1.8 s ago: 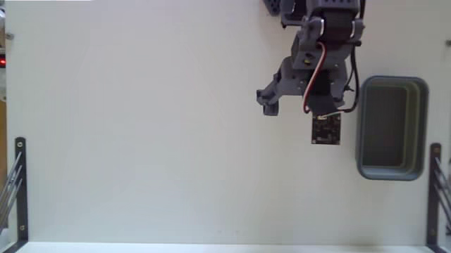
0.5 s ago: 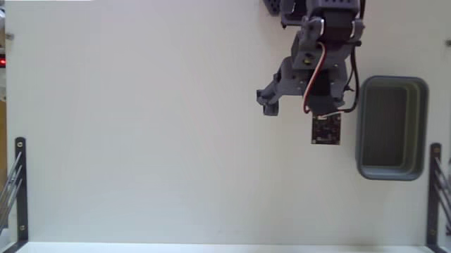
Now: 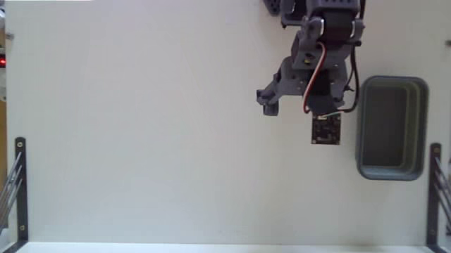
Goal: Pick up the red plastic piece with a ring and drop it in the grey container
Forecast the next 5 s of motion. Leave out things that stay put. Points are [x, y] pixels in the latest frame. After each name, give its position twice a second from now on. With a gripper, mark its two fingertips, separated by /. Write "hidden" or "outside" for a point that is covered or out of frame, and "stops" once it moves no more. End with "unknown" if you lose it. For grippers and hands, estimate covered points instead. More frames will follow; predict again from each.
red plastic piece with metal ring: hidden hidden hidden hidden hidden [188, 141] [191, 143] [196, 147] stops

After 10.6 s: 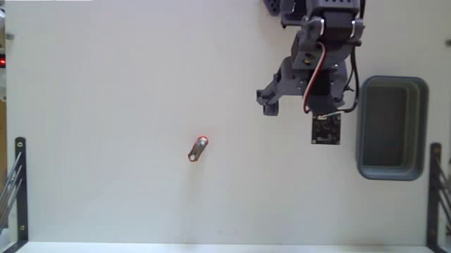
gripper: [306, 103]/[305, 46] [306, 103]/[305, 46] [306, 103]/[305, 46] [276, 99]/[291, 45] [252, 89]/[279, 41] [242, 84]/[275, 39] [243, 85]/[275, 39] [246, 86]/[276, 40] [233, 107]/[265, 59] [218, 132]/[249, 84] [205, 153]/[237, 105]

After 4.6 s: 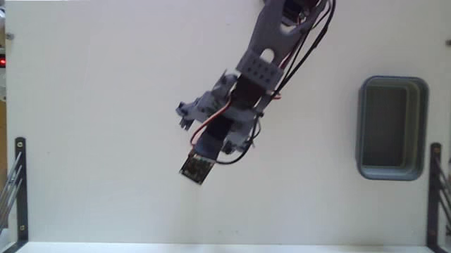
gripper: [215, 136]/[247, 88] [203, 156]/[235, 108] [199, 163]/[230, 115] [199, 163]/[230, 115] [199, 164]/[230, 116] [199, 162]/[230, 115] [199, 162]/[230, 115] [201, 159]/[232, 112] stops

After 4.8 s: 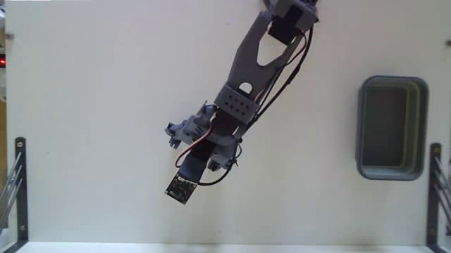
gripper: [201, 159]/[231, 113] [200, 159]/[230, 115] [201, 159]/[228, 117] [201, 159]/[227, 119] [200, 159]/[225, 122] [200, 159]/[223, 124] [200, 160]/[222, 127] [200, 160]/[220, 129] [200, 160]/[218, 132] [200, 160]/[216, 135] [200, 160]/[215, 138]

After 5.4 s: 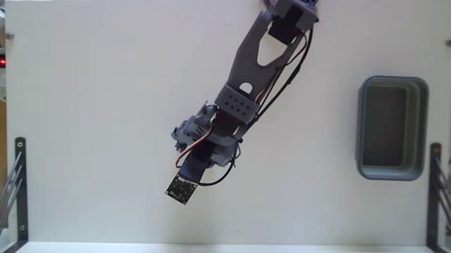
gripper: [200, 160]/[213, 140] [200, 160]/[211, 143] [199, 160]/[210, 145] [199, 161]/[208, 148] [199, 161]/[206, 151] [200, 160]/[204, 154] [200, 160]/[202, 157] stops

